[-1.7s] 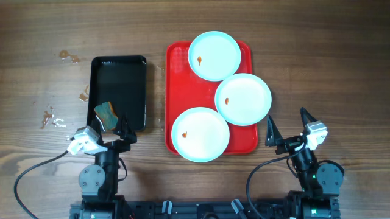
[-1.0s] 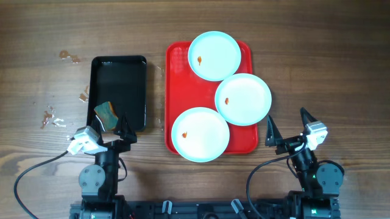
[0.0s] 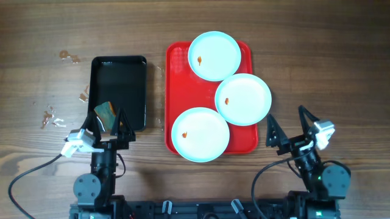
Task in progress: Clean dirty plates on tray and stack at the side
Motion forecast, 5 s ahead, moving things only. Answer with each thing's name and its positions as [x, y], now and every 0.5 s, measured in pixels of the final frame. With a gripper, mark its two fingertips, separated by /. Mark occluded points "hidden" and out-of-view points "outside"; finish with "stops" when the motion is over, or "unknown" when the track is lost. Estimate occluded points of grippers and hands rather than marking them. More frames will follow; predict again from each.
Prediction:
green and orange sponge: [107, 116] [108, 117] [109, 119] [111, 120] [114, 114] [124, 94] [128, 105] [128, 104] [129, 103] [126, 99] [127, 85]
robot's left gripper: [94, 112]/[120, 108] [86, 87]/[118, 71] [103, 104]/[124, 91] [105, 113]/[110, 108] [111, 118]/[111, 118] [126, 92]/[126, 92] [121, 103]/[134, 100] [117, 92]/[134, 88] [128, 97]/[129, 97] [126, 87]/[126, 86] [124, 100]/[124, 100]
robot's right gripper: [271, 114]/[299, 106] [273, 42]/[301, 42] [252, 62]/[280, 64] [249, 65]/[278, 68] [249, 65]/[277, 68] [249, 65]/[277, 68] [249, 65]/[277, 68] [249, 65]/[277, 68] [249, 65]/[277, 68] [248, 56]/[271, 55] [236, 49]/[253, 46]

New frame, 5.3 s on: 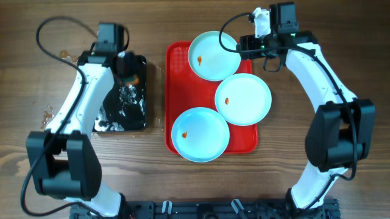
green and orange sponge: [129, 73] [176, 48] [192, 45] [201, 47] [203, 54] [204, 62] [202, 68] [191, 68] [171, 73] [117, 92] [114, 111]
light blue plate: [214, 56] [214, 56] [214, 55] [213, 54] [213, 58] [212, 62] [212, 64] [210, 65] [211, 63] [224, 60] [214, 61]
robot's left gripper: [129, 64]/[129, 64] [182, 37]/[182, 37] [187, 40]/[187, 40] [201, 43]/[201, 43] [202, 47]/[202, 47] [205, 57]/[205, 57] [199, 63]/[199, 63] [184, 64]/[184, 64] [167, 68]/[168, 68] [113, 88]/[113, 88] [110, 106]/[110, 106]
robot's right gripper: [237, 48]/[253, 45] [237, 54]/[244, 54] [233, 54]/[238, 55] [237, 50]/[237, 50] [233, 60]/[233, 60] [234, 58]/[234, 58] [234, 58]/[234, 58] [232, 59]/[232, 59] [236, 57]/[237, 57] [249, 49]/[249, 49] [233, 44]/[233, 44]

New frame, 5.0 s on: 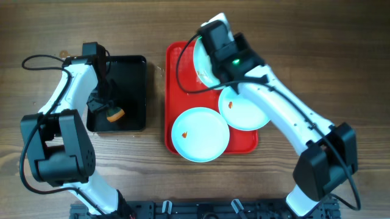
green and orange sponge: [114, 111] [115, 110] [118, 106] [127, 97] [142, 86] [167, 82] [191, 87] [192, 89] [194, 95] [184, 95] [178, 88]
light blue plate: [214, 61] [207, 63] [202, 74] [205, 70] [210, 61] [204, 73] [201, 80] [203, 80] [205, 75] stops
robot's left gripper: [110, 106]/[110, 106] [110, 106]/[110, 106] [112, 104]/[112, 104] [122, 88]/[122, 88] [138, 82]/[138, 82] [147, 74]/[147, 74] [195, 81]/[196, 81] [190, 83]/[190, 83] [200, 89]/[200, 89] [185, 96]/[185, 96] [176, 85]/[176, 84]
robot's right gripper: [233, 44]/[233, 44] [225, 44]/[225, 43] [215, 56]/[215, 56] [218, 57]/[218, 57] [218, 45]/[218, 45] [215, 59]/[215, 59] [221, 61]/[221, 61] [222, 61]/[222, 61] [222, 57]/[222, 57] stops

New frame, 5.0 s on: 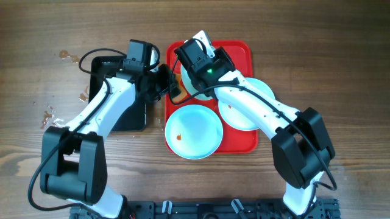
green and orange sponge: [178, 88] [130, 100] [119, 110] stops
light blue plate: [204, 72] [206, 71] [213, 54] [212, 53] [211, 53] [215, 52] [238, 54] [279, 76] [309, 92] stops
robot's left gripper: [176, 85]/[176, 84] [127, 94]/[127, 94] [100, 103]/[128, 94] [100, 103]/[128, 94] [100, 103]/[128, 94] [100, 103]/[128, 94] [99, 103]/[127, 94] [99, 103]/[127, 94] [99, 103]/[127, 94] [100, 97]/[127, 88] [100, 94]/[127, 86]
robot's right gripper: [221, 56]/[222, 56] [224, 54]/[224, 54] [225, 39]/[225, 39] [222, 38]/[223, 38] [222, 38]/[222, 38] [223, 40]/[223, 40] [289, 41]/[290, 41] [342, 95]/[342, 95] [313, 80]/[324, 89] [275, 106]/[284, 109] [272, 104]/[272, 104]

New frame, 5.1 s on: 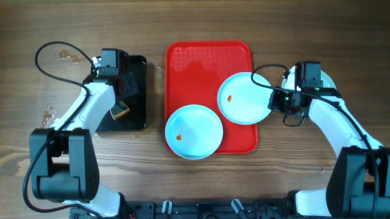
green and orange sponge: [119, 110] [119, 110] [119, 110] [119, 110] [119, 110] [120, 110] [121, 111] [132, 108] [132, 109] [124, 103] [126, 103]
light blue plate: [245, 98] [218, 71] [211, 76] stops
robot's left gripper: [100, 94]/[127, 86] [100, 94]/[127, 85] [100, 94]/[127, 86] [100, 85]/[127, 75] [109, 112]/[132, 98] [115, 104]/[116, 103] [105, 106]/[130, 94] [129, 101]/[129, 101] [127, 108]/[136, 106] [119, 100]/[129, 98] [128, 106]/[128, 106]
robot's right gripper: [272, 102]/[272, 102] [244, 70]/[244, 70] [235, 73]/[240, 73] [238, 73]/[245, 73] stops

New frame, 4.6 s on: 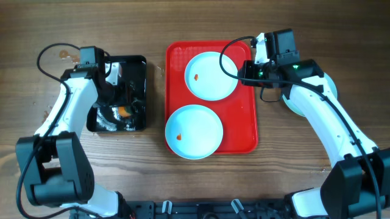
green and orange sponge: [125, 105] [126, 103] [126, 103] [122, 105] [114, 105] [116, 106] [118, 105] [141, 83] [179, 48] [204, 65] [203, 77]
robot's left gripper: [116, 101]/[132, 99] [128, 107]/[128, 107] [115, 104]/[127, 103] [129, 99]/[129, 99] [103, 107]/[111, 105] [115, 106]/[120, 105] [116, 98]/[116, 98] [121, 107]/[121, 107] [178, 46]/[178, 46] [212, 70]/[212, 70] [207, 84]/[207, 84]
robot's right gripper: [239, 73]/[246, 74] [239, 73]/[246, 74] [239, 73]/[246, 74] [239, 73]/[246, 74] [239, 73]/[246, 74] [239, 73]/[246, 74] [239, 73]/[246, 74] [238, 72]/[246, 71] [234, 76]/[241, 76] [234, 80]/[234, 80] [233, 81]/[234, 81]

